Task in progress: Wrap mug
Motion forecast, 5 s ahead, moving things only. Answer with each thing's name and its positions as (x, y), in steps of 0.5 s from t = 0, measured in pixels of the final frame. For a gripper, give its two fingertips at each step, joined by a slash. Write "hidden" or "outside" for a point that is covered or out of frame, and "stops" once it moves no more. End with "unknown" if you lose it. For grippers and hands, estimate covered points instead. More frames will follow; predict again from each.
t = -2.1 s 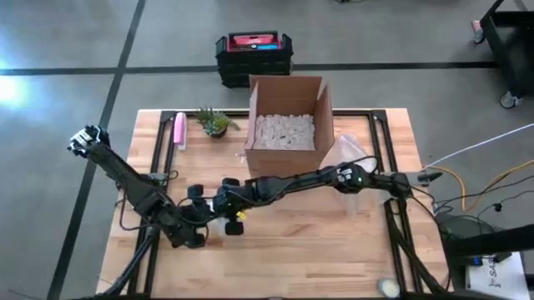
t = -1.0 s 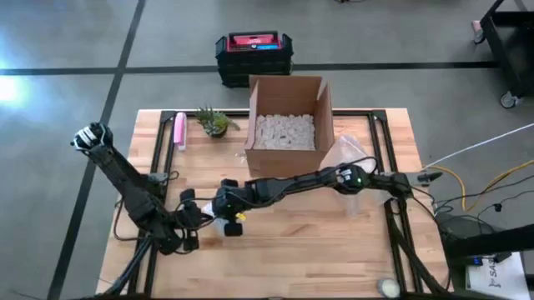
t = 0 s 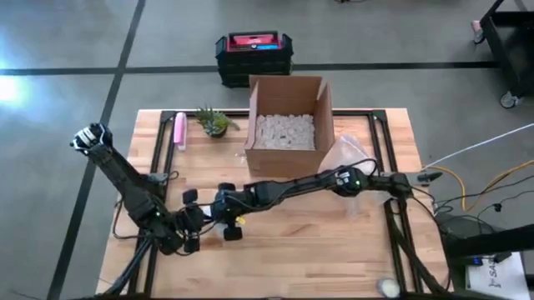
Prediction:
bubble-wrapped mug bundle: (216, 217) (215, 218) (215, 218) (216, 218) (217, 218) (217, 218) (217, 217) (218, 216) (222, 210) (229, 201) (241, 181)
left gripper: (214, 217)/(214, 220) (202, 214)/(203, 220) (209, 218)/(209, 222) (212, 215)/(212, 218) (214, 213)/(214, 217) (215, 214)/(215, 217) (216, 215)/(216, 218) (216, 218)/(216, 220) (214, 222)/(214, 224) (210, 228)/(210, 230) (207, 232)/(207, 234)
right gripper: (214, 212)/(214, 217) (214, 212)/(214, 217) (214, 212)/(214, 217) (215, 211)/(215, 217) (217, 211)/(218, 217) (218, 212)/(219, 217) (220, 213)/(221, 218) (221, 215)/(223, 220) (226, 214)/(228, 219) (234, 211)/(235, 215) (246, 193)/(247, 198)

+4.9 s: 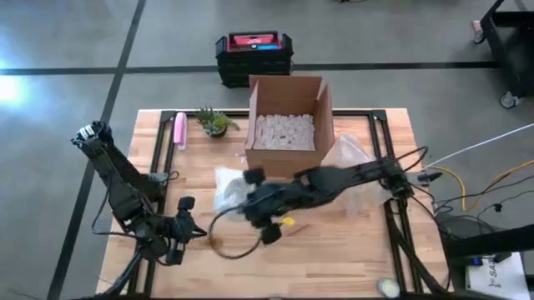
bubble-wrapped mug bundle: (234, 193) (270, 134) (283, 118) (285, 132) (288, 135) stops
clear bubble wrap sheet: (354, 173) (354, 173) (354, 173) (354, 173) (354, 173) (354, 173) (354, 173) (354, 172) (356, 171) (335, 180) (301, 195)
left gripper: (207, 232)/(207, 234) (208, 231)/(208, 234) (209, 233)/(209, 235) (210, 237)/(210, 238) (211, 235)/(211, 237) (213, 232)/(213, 235) (216, 225)/(216, 227) (217, 221)/(217, 223) stops
right gripper: (239, 208)/(241, 212) (270, 134)/(271, 138) (277, 109)/(278, 114) (277, 116)/(280, 122) (300, 113)/(303, 121) (319, 167)/(320, 176) (325, 210)/(330, 218) (335, 198)/(343, 206) (342, 189)/(348, 194) (317, 203)/(320, 207) (275, 224)/(276, 228)

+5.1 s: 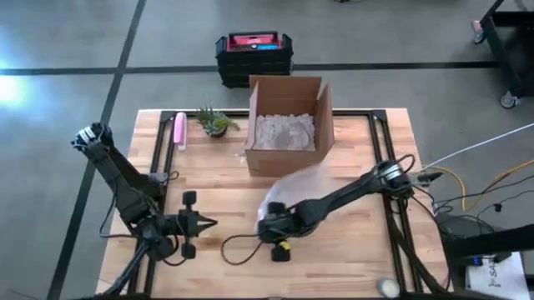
clear bubble wrap sheet: (294, 197) (276, 193) (265, 191) (265, 194) (264, 199) (266, 203) (279, 208) (286, 211) (291, 214) (292, 216) (288, 218)
left gripper: (218, 221)/(218, 223) (218, 221)/(218, 223) (218, 221)/(218, 223) (218, 222)/(218, 223) (218, 223)/(218, 225) (219, 224)/(219, 227) (219, 227)/(219, 229) (237, 224)/(236, 227) (266, 217)/(264, 222) (279, 209)/(278, 214) (269, 199)/(269, 202)
right gripper: (266, 228)/(267, 232) (242, 222)/(243, 226) (227, 217)/(228, 223) (236, 219)/(237, 225) (257, 230)/(259, 233) (277, 238)/(280, 240) (300, 241)/(303, 244) (312, 244)/(315, 246) (317, 246)/(319, 249) (323, 248)/(326, 250) (332, 249)/(335, 251)

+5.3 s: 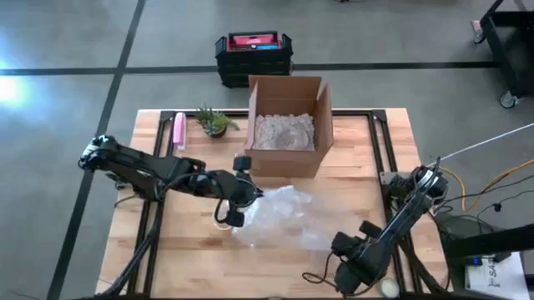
left gripper: (264, 193)/(264, 195) (262, 187)/(262, 191) (263, 188)/(263, 192) (262, 189)/(262, 193) (247, 192)/(245, 198) (231, 195)/(229, 203) (225, 203)/(222, 211) (228, 207)/(226, 212) (223, 208)/(221, 211) (221, 202)/(220, 206) (221, 194)/(219, 199)
right gripper: (338, 249)/(340, 252) (350, 262)/(352, 265) (306, 258)/(308, 262) (320, 266)/(322, 269) (322, 267)/(324, 271) (324, 269)/(327, 272) (322, 268)/(325, 274) (308, 259)/(312, 267) (282, 239)/(285, 248) (266, 231)/(269, 240) (254, 225)/(255, 234)

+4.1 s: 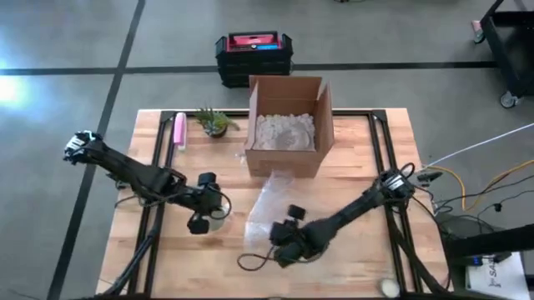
clear bubble wrap sheet: (292, 224) (290, 224) (287, 225) (285, 225) (284, 225) (283, 225) (281, 223) (277, 219) (272, 215) (266, 212) (264, 212)
pink and cream mug: (214, 217) (218, 212) (221, 206) (228, 205) (252, 223) (274, 237) hidden (255, 219) (262, 220) (272, 219) (274, 217)
left gripper: (222, 208)/(220, 211) (221, 200)/(220, 204) (221, 193)/(219, 198) (225, 190)/(223, 196) (251, 207)/(247, 212) (274, 220)/(272, 224) (248, 204)/(246, 209) (249, 203)/(248, 207) (267, 208)/(265, 212) (274, 210)/(272, 216) (250, 210)/(247, 219)
right gripper: (276, 235)/(279, 244) (264, 230)/(266, 239) (251, 224)/(252, 233) (251, 225)/(252, 233) (294, 250)/(297, 257) (306, 264)/(309, 271) (315, 273)/(319, 280) (317, 269)/(321, 275) (314, 266)/(317, 272) stops

